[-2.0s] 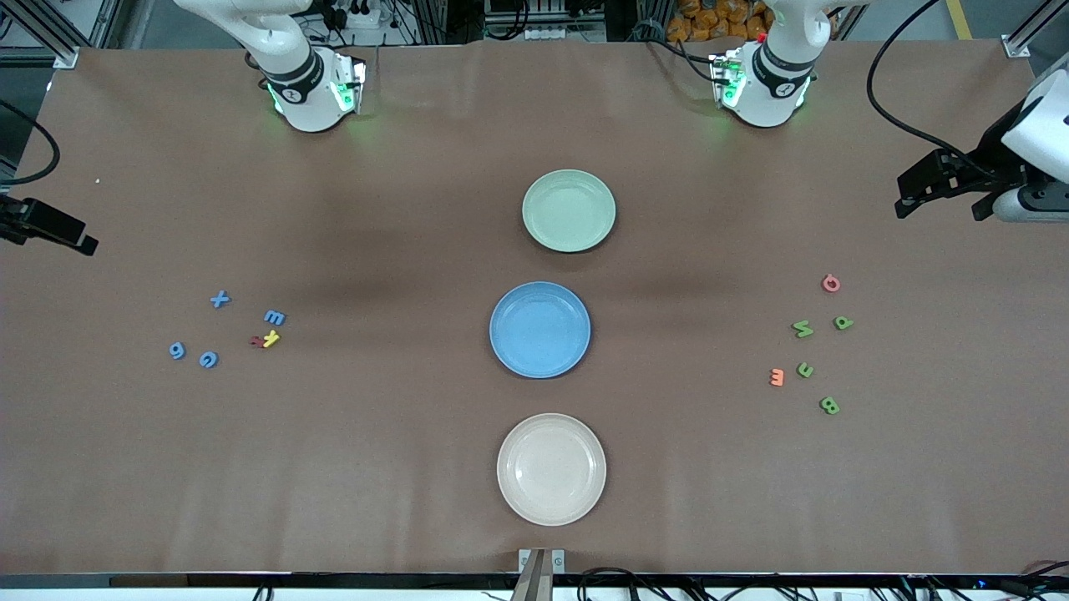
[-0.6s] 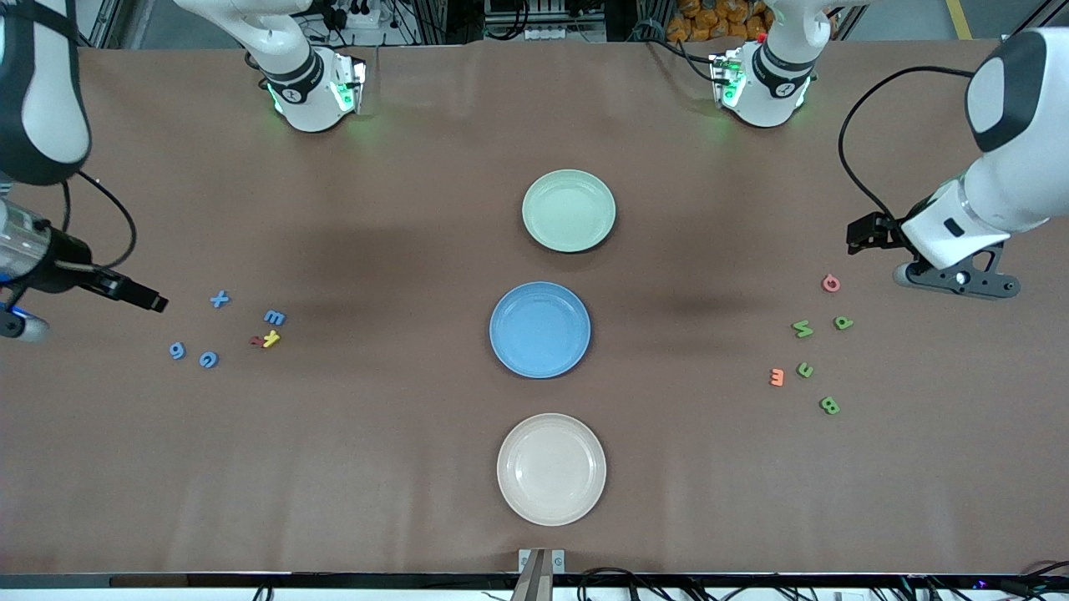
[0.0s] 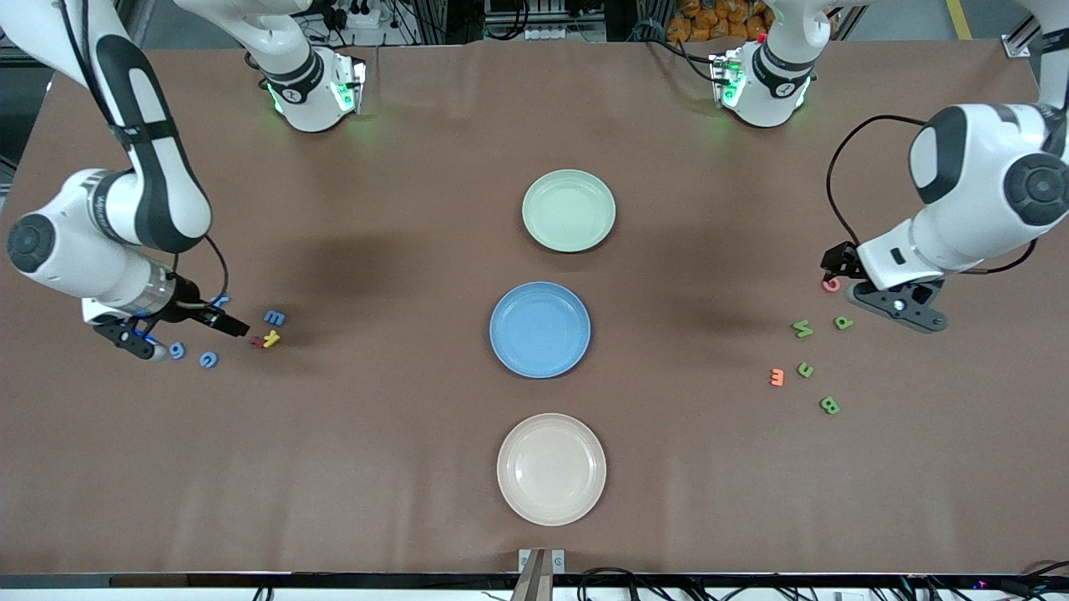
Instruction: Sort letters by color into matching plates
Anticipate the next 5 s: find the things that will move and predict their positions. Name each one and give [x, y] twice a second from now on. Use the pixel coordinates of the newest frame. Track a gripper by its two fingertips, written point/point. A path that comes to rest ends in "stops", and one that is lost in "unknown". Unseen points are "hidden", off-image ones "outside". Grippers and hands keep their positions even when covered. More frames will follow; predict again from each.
blue letter E: [274, 317] [274, 317] [274, 317] hidden hidden hidden hidden hidden hidden [277, 321] [311, 331]
green letter N: [802, 329] [802, 329] [802, 329] [802, 329] [802, 329] [802, 329] [802, 329] [796, 330] [786, 333] [776, 335] [725, 317]
robot's left gripper: [828, 279]/[879, 299] [807, 290]/[845, 323] [789, 305]/[820, 340] [782, 302]/[812, 335] [782, 302]/[809, 334] [787, 305]/[813, 335] [787, 310]/[811, 337] [795, 322]/[806, 335] [795, 324]/[806, 336] [772, 331]/[783, 343] [705, 304]/[717, 315]
robot's right gripper: [209, 311]/[244, 330] [238, 310]/[272, 327] [246, 310]/[279, 327] [250, 307]/[282, 324] [254, 310]/[285, 327] [257, 309]/[286, 325] [263, 308]/[289, 322] [270, 310]/[290, 320] [274, 311]/[288, 319] [273, 313]/[288, 318] [301, 330]/[319, 333]

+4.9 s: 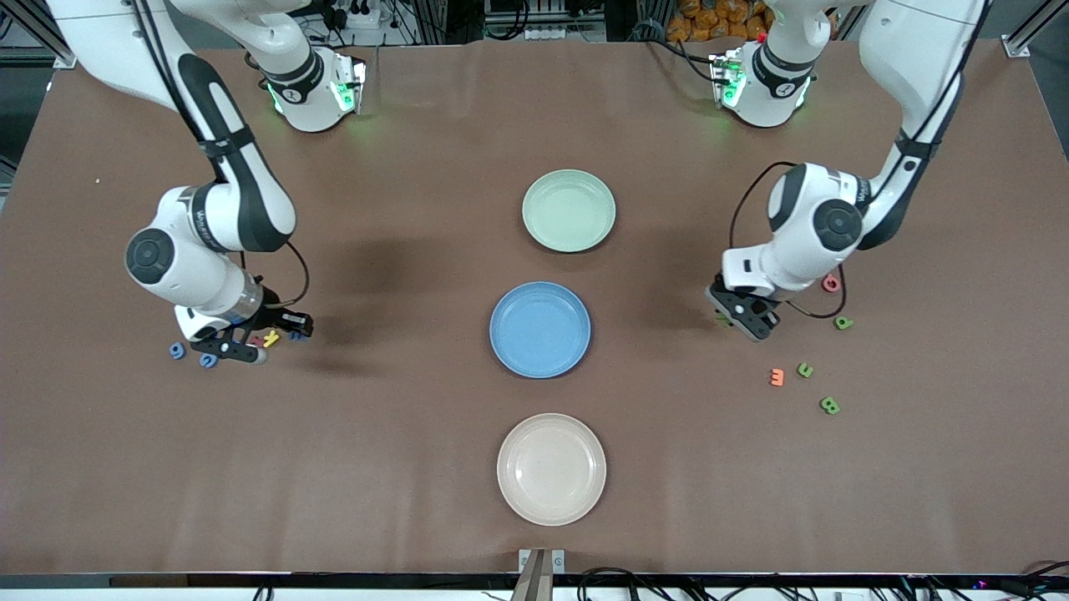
blue letter E: [297, 332] [370, 328] [450, 332] [495, 328] [521, 329] stops
green letter N: [725, 317] hidden hidden hidden [578, 210] stops
robot's left gripper: [720, 311]/[732, 322] [646, 270]/[659, 279] [598, 228]/[612, 233] [575, 201]/[590, 204] [566, 192]/[585, 195] [573, 197]/[615, 202] [633, 228]/[677, 237] [699, 258]/[743, 271] [765, 278]/[808, 294] [809, 290]/[848, 313] [835, 292]/[868, 321]
robot's right gripper: [291, 327]/[308, 331] [358, 324]/[377, 324] [438, 329]/[457, 325] [490, 324]/[509, 321] [515, 321]/[533, 318] [504, 321]/[546, 318] [433, 338]/[479, 336] [318, 351]/[365, 350] [226, 356]/[269, 367] [190, 345]/[224, 372] [174, 352]/[201, 381]

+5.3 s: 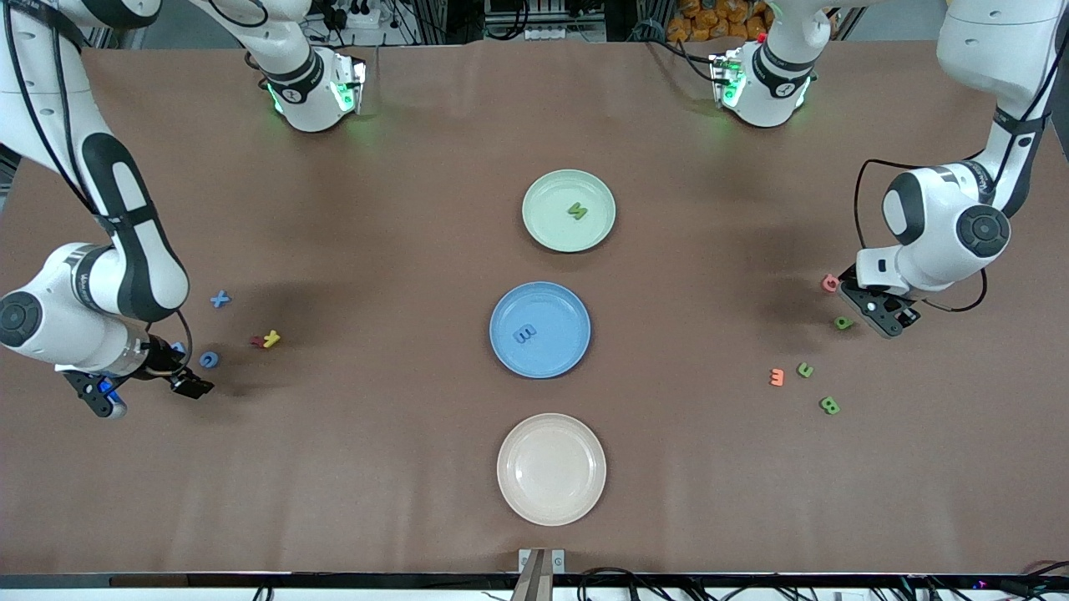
green letter P: [844, 322] [844, 322] [844, 322] [834, 325] [825, 328] [817, 331] hidden hidden hidden hidden hidden
robot's left gripper: [843, 295]/[873, 323] [838, 304]/[865, 330] [836, 310]/[861, 334] [835, 314]/[855, 333] [837, 323]/[847, 332] [803, 328]/[812, 337] [764, 320]/[773, 329] [716, 302]/[727, 309] [660, 268]/[672, 273] [630, 237]/[643, 240] [601, 210]/[614, 212]
robot's right gripper: [181, 358]/[208, 387] [188, 354]/[214, 382] [200, 355]/[219, 373] [200, 352]/[211, 361] [197, 364]/[212, 369] [252, 383]/[269, 383] [333, 381]/[351, 377] [425, 366]/[442, 359] [487, 341]/[502, 333] [519, 329]/[534, 320] [485, 347]/[525, 327]

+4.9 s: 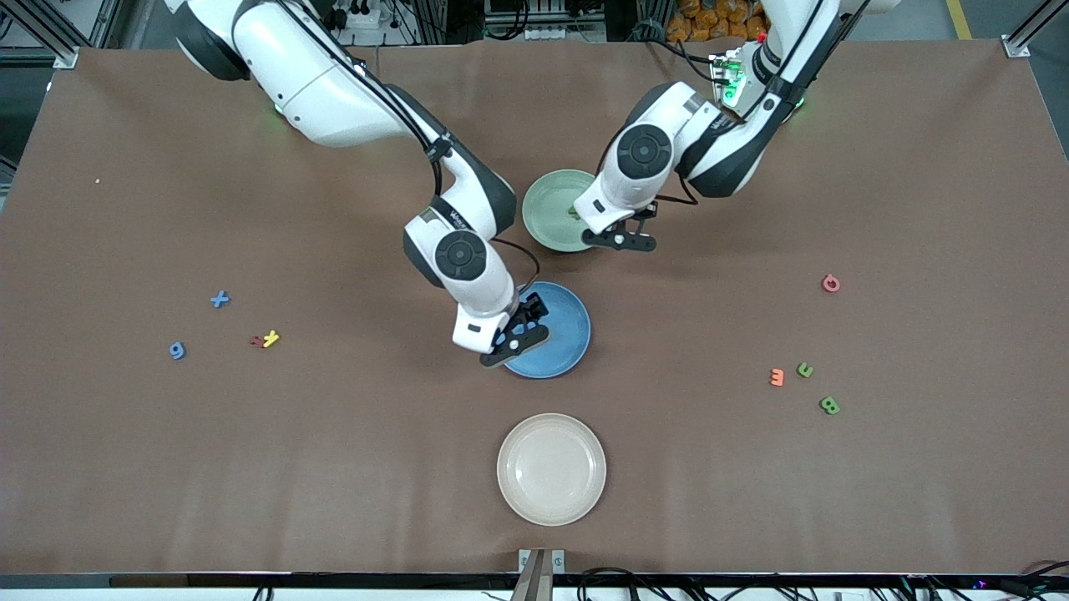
robot's left gripper: [606, 214]/[619, 216] [571, 203]/[584, 203] [553, 210]/[565, 210] [552, 215]/[567, 215] [542, 225]/[582, 224] [589, 271]/[633, 274] [652, 311]/[697, 321] [715, 328]/[760, 342] [753, 329]/[799, 345] [786, 326]/[831, 345] [789, 328]/[833, 348]
robot's right gripper: [497, 342]/[535, 323] [387, 382]/[431, 363] [271, 397]/[320, 386] [178, 378]/[228, 378] [147, 338]/[188, 351] [155, 317]/[181, 345] [182, 310]/[194, 346] [200, 296]/[209, 331] [208, 284]/[218, 319] [214, 280]/[224, 313] [210, 282]/[221, 310]

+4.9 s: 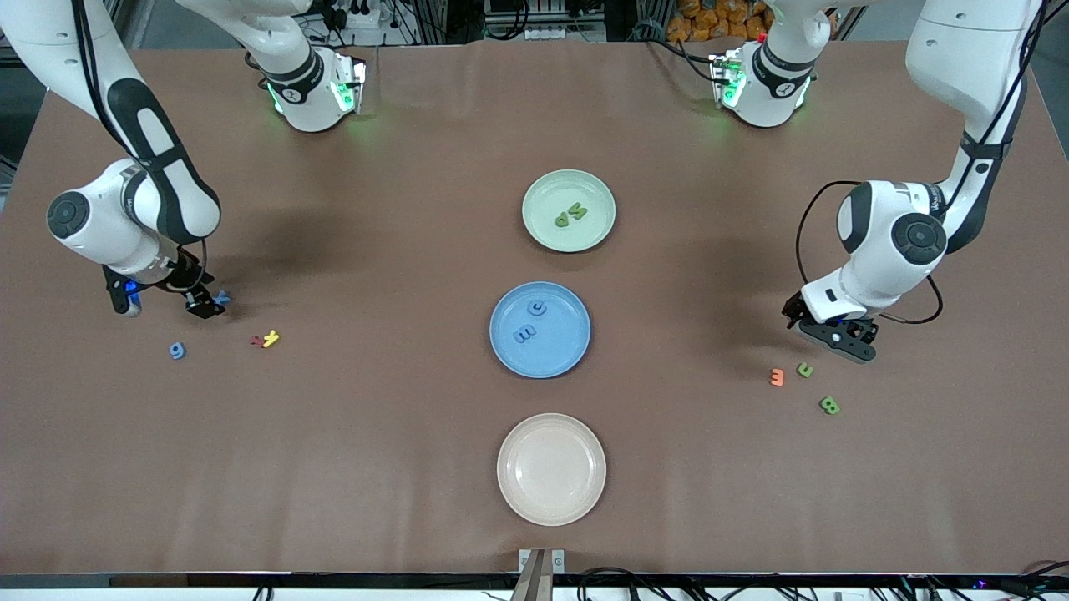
blue letter X: [220, 299] [221, 299] [228, 305] [234, 311] [239, 316] hidden hidden hidden hidden [506, 326] [506, 326]
robot's left gripper: [791, 327]/[835, 347] [792, 338]/[834, 358] [795, 348]/[838, 368] [794, 355]/[836, 374] [792, 361]/[828, 376] [786, 362]/[819, 376] [792, 368]/[810, 375] [794, 370]/[805, 375] [767, 362]/[779, 367] [739, 337]/[751, 341] [675, 308]/[687, 310]
robot's right gripper: [211, 282]/[221, 310] [216, 285]/[225, 308] [220, 293]/[225, 304] [236, 308]/[247, 313] [259, 332]/[274, 330] [356, 335]/[370, 326] [460, 320]/[470, 310] [505, 319]/[514, 308] [504, 334]/[524, 310] [443, 371]/[476, 337] [309, 421]/[347, 387]

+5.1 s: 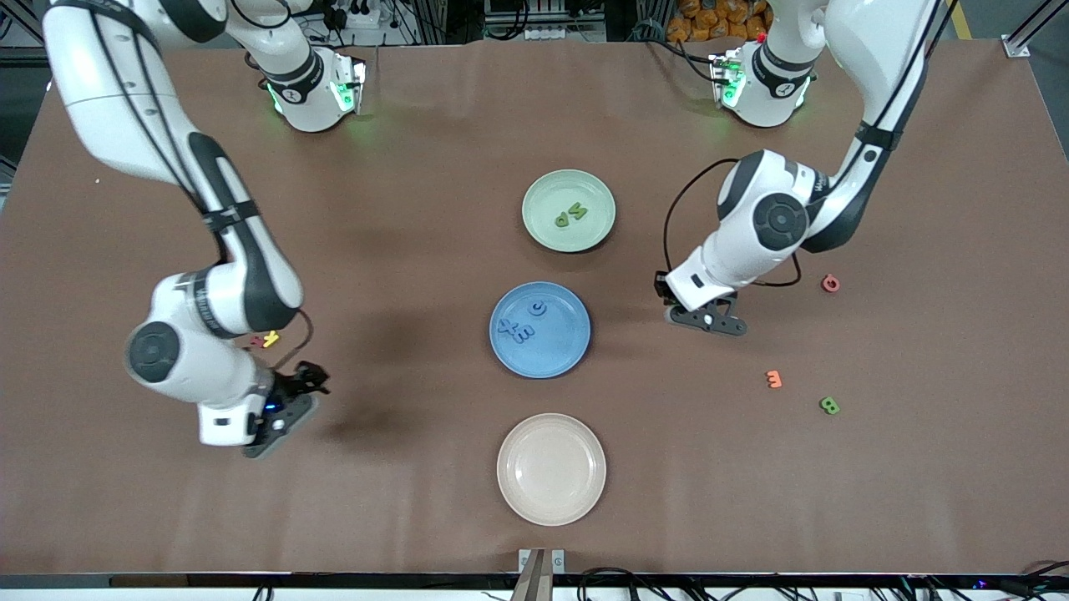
robot's left gripper: [666, 301]/[679, 303] [630, 274]/[642, 276] [609, 259]/[622, 260] [591, 243]/[603, 244] [581, 238]/[593, 239] [563, 230]/[575, 229] [555, 223]/[566, 222] [550, 214]/[562, 213] [541, 220]/[574, 218] [602, 262]/[648, 263] [678, 294]/[725, 305]
robot's right gripper: [285, 426]/[323, 391] [187, 418]/[223, 382] [151, 384]/[188, 354] [150, 373]/[188, 346] [155, 367]/[193, 341] [156, 366]/[193, 340] [169, 359]/[186, 347] [173, 356]/[183, 349] [178, 353]/[189, 347] [254, 360]/[266, 357] [361, 351]/[373, 351]

